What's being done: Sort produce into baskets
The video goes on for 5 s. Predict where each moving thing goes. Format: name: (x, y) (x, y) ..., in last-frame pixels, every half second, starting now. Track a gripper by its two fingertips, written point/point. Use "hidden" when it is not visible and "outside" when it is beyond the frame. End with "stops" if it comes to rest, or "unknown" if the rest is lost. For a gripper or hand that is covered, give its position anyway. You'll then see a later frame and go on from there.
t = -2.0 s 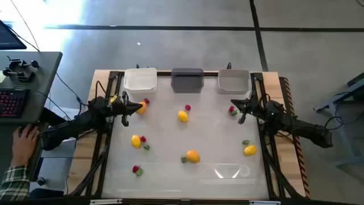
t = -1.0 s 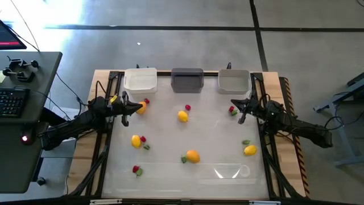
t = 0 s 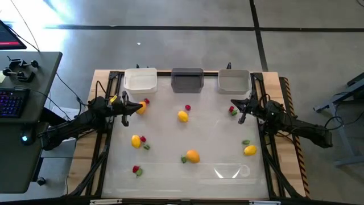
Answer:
robot's right gripper: (231, 100)/(231, 100) (231, 100)/(231, 100) (231, 100)/(231, 100) (231, 101)/(231, 101) (233, 98)/(233, 98) (225, 103)/(225, 103) (212, 113)/(212, 111) (191, 125)/(192, 118) (180, 138)/(180, 131) (193, 153)/(193, 145) (194, 158)/(197, 146)

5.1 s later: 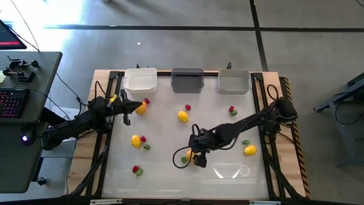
orange mango: (192, 157) (191, 143) (190, 130) (188, 117) (191, 102) (194, 88) (197, 73) (197, 74) (198, 76) stops
robot's right gripper: (194, 158)/(196, 146) (192, 161)/(194, 149) (192, 152)/(194, 145) (190, 114)/(193, 106) (191, 77)/(194, 71) (196, 79)/(198, 73) (197, 78)/(201, 72) (197, 78)/(201, 71) (197, 80)/(202, 72) (197, 78)/(200, 72) (189, 105)/(189, 105)

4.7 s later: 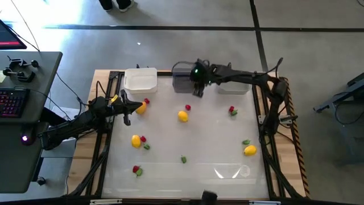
small green pepper: (147, 147) (147, 147) (147, 147) (147, 147) (147, 147) hidden hidden hidden hidden (176, 114) (179, 98)
robot's left gripper: (142, 104)/(142, 104) (142, 104)/(142, 104) (143, 103)/(143, 103) (148, 113)/(148, 113) (156, 136)/(156, 136) (152, 148)/(151, 150) (149, 145)/(146, 150) (148, 146)/(147, 149) (161, 134)/(160, 136) (177, 110)/(177, 112) (179, 96)/(179, 97)
robot's right gripper: (195, 87)/(196, 84) (189, 111)/(189, 111) (195, 109)/(195, 109) (197, 108)/(197, 108) (196, 112)/(196, 112) (196, 112)/(196, 112) (196, 112)/(196, 112) (196, 112)/(196, 112) (195, 115)/(195, 115) (193, 116)/(193, 112) (189, 111)/(192, 100)

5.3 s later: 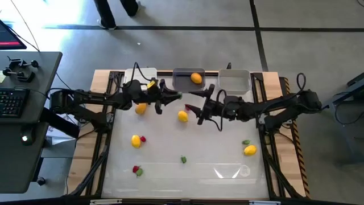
robot's left gripper: (180, 93)/(180, 95) (180, 92)/(180, 94) (181, 94)/(180, 96) (181, 96)/(181, 98) (181, 97)/(181, 98) (181, 95)/(180, 100) (176, 93)/(175, 103) (172, 93)/(172, 103) stops
robot's right gripper: (185, 104)/(189, 92) (177, 100)/(181, 89) (178, 100)/(181, 90) (178, 100)/(181, 91) (179, 99)/(181, 94) (181, 96)/(182, 93) (191, 80)/(193, 78) (214, 69)/(216, 67) (225, 76)/(227, 75) (224, 80)/(227, 78) (223, 80)/(229, 77)

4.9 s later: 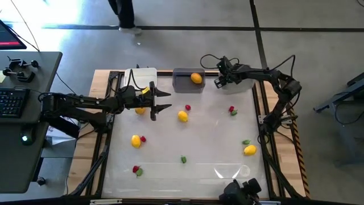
robot's right gripper: (223, 80)/(230, 77) (222, 77)/(229, 74) (221, 75)/(225, 72) (221, 85)/(222, 85) (219, 96)/(219, 96) (220, 97)/(220, 97) (221, 92)/(221, 92) (227, 97)/(227, 97) (232, 93)/(232, 93) stops

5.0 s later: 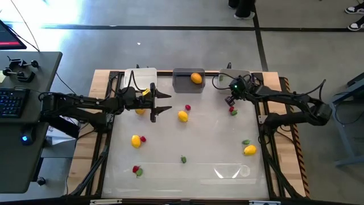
robot's left gripper: (172, 97)/(172, 106) (172, 97)/(172, 106) (171, 97)/(172, 106) (172, 93)/(173, 103) (173, 90)/(175, 99) (172, 89)/(174, 96) (171, 96)/(171, 98) (173, 103)/(173, 103) (175, 102)/(175, 102) (172, 95)/(172, 95) (170, 92)/(170, 92)
robot's right gripper: (233, 91)/(233, 91) (230, 91)/(230, 91) (227, 96)/(227, 95) (228, 105)/(228, 104) (227, 100)/(230, 98) (224, 84)/(226, 83) (225, 75)/(225, 75) (221, 82)/(221, 82) (231, 82)/(231, 82) (230, 85)/(234, 83) (230, 91)/(233, 90)

